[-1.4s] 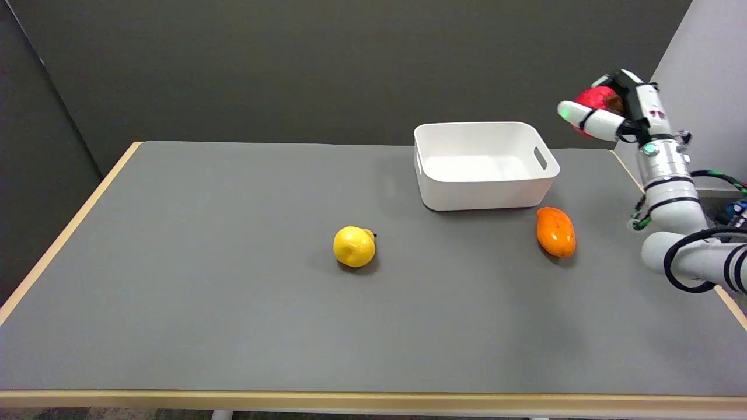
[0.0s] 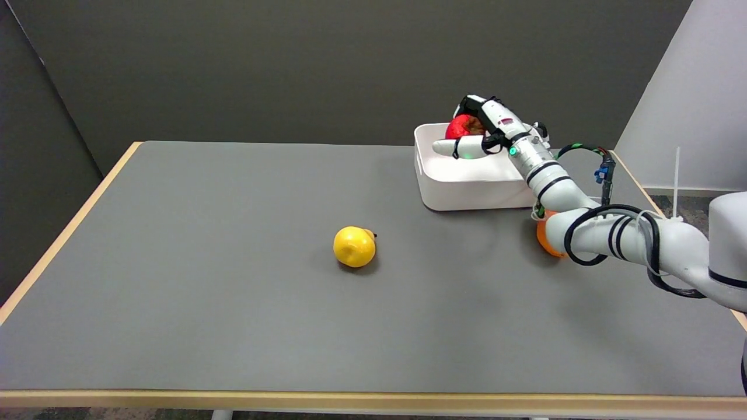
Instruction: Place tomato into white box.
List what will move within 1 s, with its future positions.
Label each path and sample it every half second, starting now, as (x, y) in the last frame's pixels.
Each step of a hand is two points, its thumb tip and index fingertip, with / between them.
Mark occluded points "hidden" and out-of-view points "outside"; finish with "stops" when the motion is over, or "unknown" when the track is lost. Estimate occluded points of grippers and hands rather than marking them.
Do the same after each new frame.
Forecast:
red tomato: (467, 133) (476, 165) (472, 178)
orange oblong fruit: (556, 232) (556, 232) (569, 243)
white five-fingered robot hand: (435, 146)/(455, 114) (456, 141)/(471, 106) (486, 133)/(498, 101)

